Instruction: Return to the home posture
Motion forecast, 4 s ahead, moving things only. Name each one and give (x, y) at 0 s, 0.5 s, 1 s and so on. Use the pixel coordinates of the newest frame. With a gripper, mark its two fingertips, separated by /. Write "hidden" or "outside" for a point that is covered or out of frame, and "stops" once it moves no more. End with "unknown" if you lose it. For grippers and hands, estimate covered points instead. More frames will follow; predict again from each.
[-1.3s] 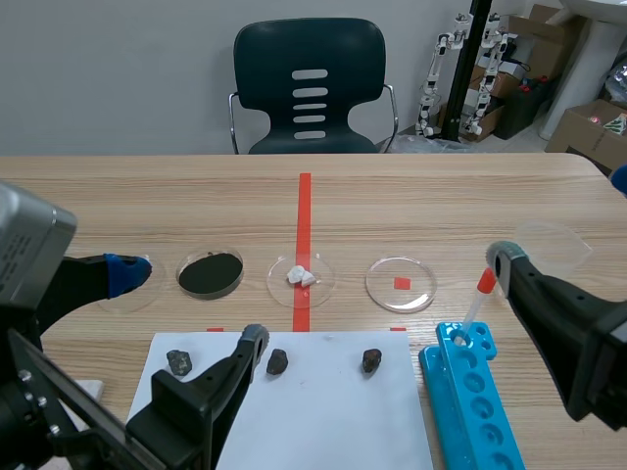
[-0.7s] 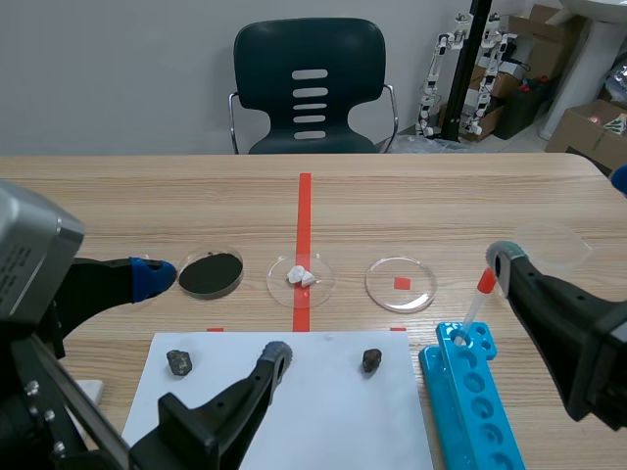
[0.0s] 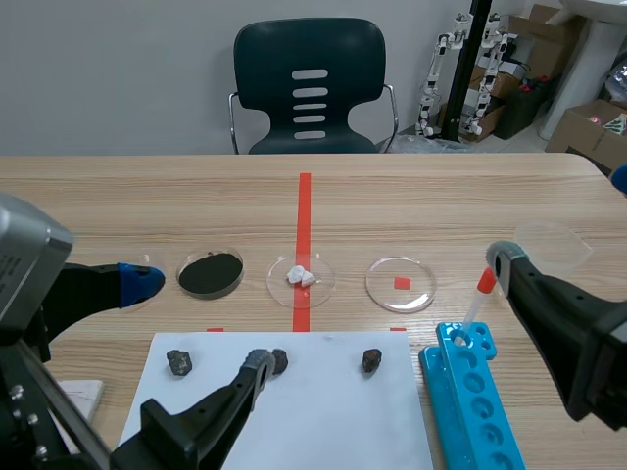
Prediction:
robot's left gripper: (163, 291)/(257, 361) (149, 290)/(242, 359) (132, 276)/(225, 340) (112, 268)/(201, 340) stops
robot's right gripper: (508, 252)/(625, 181) (498, 263)/(609, 188) (464, 236)/(567, 147) (447, 246)/(563, 163) (434, 283)/(547, 192) stops

